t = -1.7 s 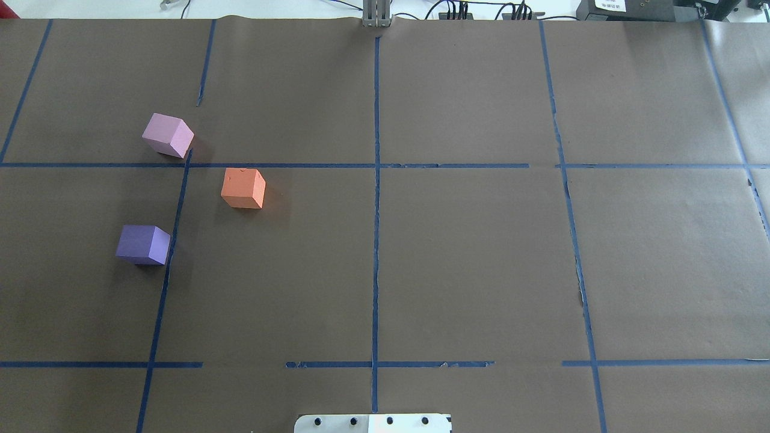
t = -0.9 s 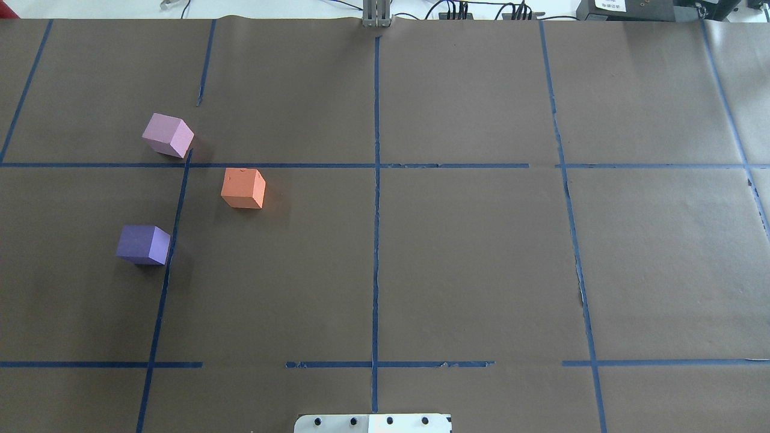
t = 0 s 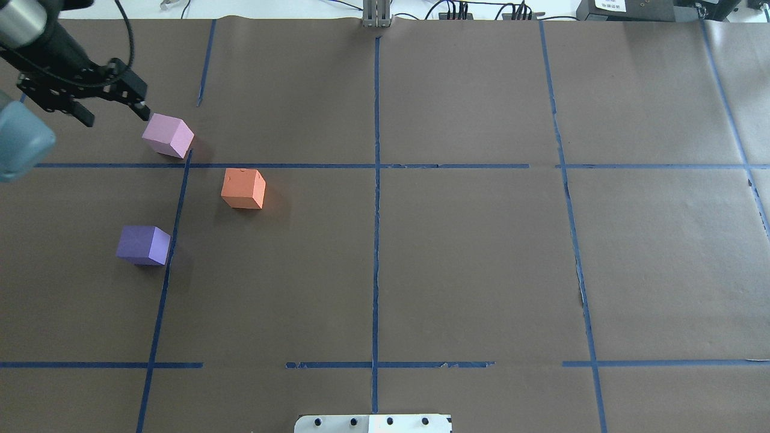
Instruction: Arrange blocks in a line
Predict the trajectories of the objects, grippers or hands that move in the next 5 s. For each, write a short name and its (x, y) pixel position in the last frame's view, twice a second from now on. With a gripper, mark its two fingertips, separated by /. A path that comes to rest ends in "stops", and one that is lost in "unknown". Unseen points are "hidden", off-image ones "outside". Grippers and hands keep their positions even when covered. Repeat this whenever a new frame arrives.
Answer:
orange block: (243, 189) (243, 189) (243, 189) (243, 189) (244, 189) (245, 189) (242, 185) (216, 159) (165, 154) (112, 166) (141, 172)
robot's left gripper: (90, 120)/(142, 116) (191, 160)/(238, 153) (218, 179)/(262, 171) (219, 183)/(263, 177) (221, 184)/(263, 179) (225, 187)/(266, 182) (227, 176)/(254, 173) (190, 143)/(222, 141) (106, 149)/(136, 152) (106, 157)/(133, 157) (137, 171)/(162, 171)

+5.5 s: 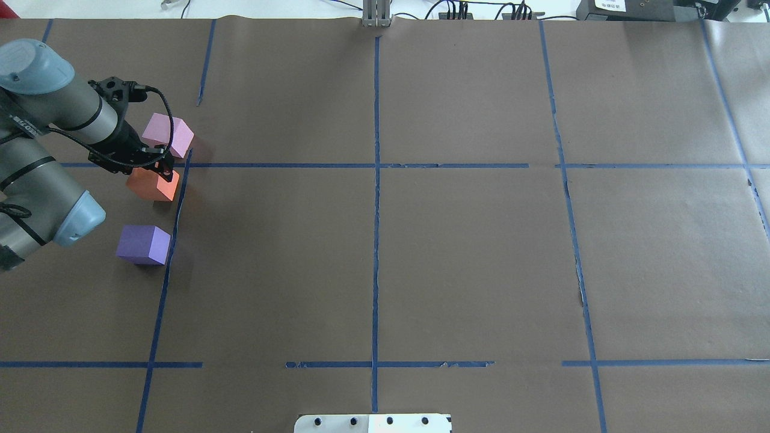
robot's left gripper: (143, 179)/(168, 179) (143, 182)/(170, 182) (135, 179)/(176, 180) (110, 146)/(155, 145) outside/(22, 95) outside outside outside outside stops

